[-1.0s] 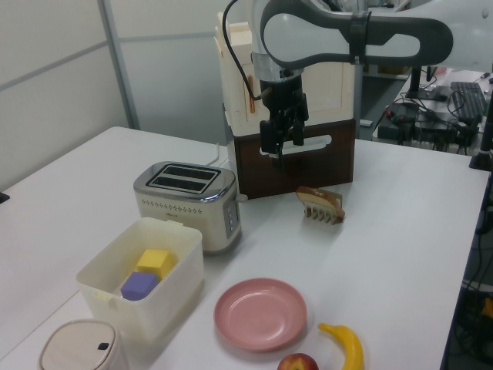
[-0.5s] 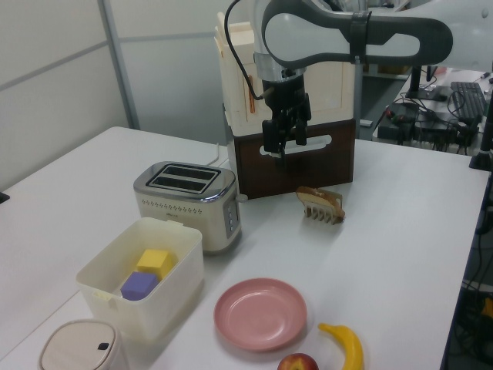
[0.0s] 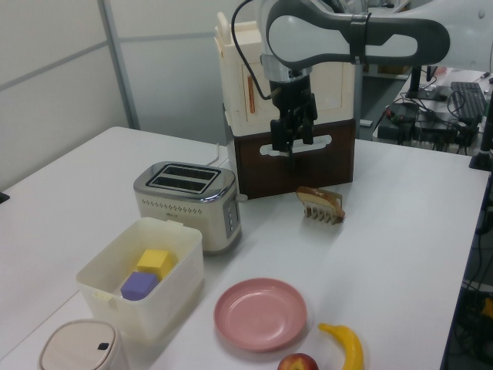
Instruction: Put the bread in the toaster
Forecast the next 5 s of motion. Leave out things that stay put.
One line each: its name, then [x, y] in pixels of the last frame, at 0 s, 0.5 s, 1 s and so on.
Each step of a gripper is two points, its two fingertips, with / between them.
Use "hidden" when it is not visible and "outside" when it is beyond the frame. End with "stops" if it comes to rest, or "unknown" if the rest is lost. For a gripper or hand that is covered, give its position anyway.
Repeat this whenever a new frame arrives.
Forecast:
slice of bread: [320, 203] [320, 203] [320, 203] [320, 203] [318, 195] [311, 176] [281, 149] [239, 124] [198, 133] [186, 154] [184, 169]
gripper: [308, 145]/[290, 165] [317, 145]/[301, 167] [321, 161]/[307, 183] [319, 182]/[310, 200] [323, 185]/[322, 188] [314, 162]/[313, 164] [290, 134]/[289, 136] [249, 110]/[248, 112] [212, 121]/[210, 123] [198, 143]/[196, 144] [197, 157]/[194, 160]

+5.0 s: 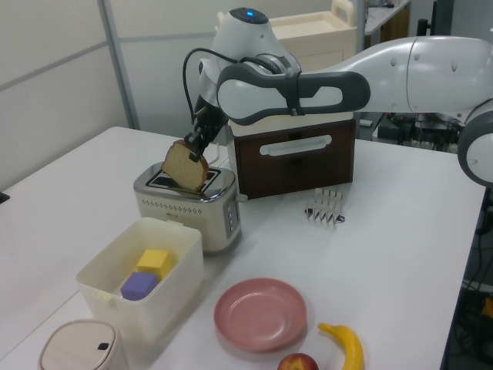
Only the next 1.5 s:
slice of bread: [185, 167] [178, 190] stops
gripper: [196, 157]/[194, 159] [204, 149]/[189, 161] [226, 150]/[207, 170] [259, 169]/[241, 191]

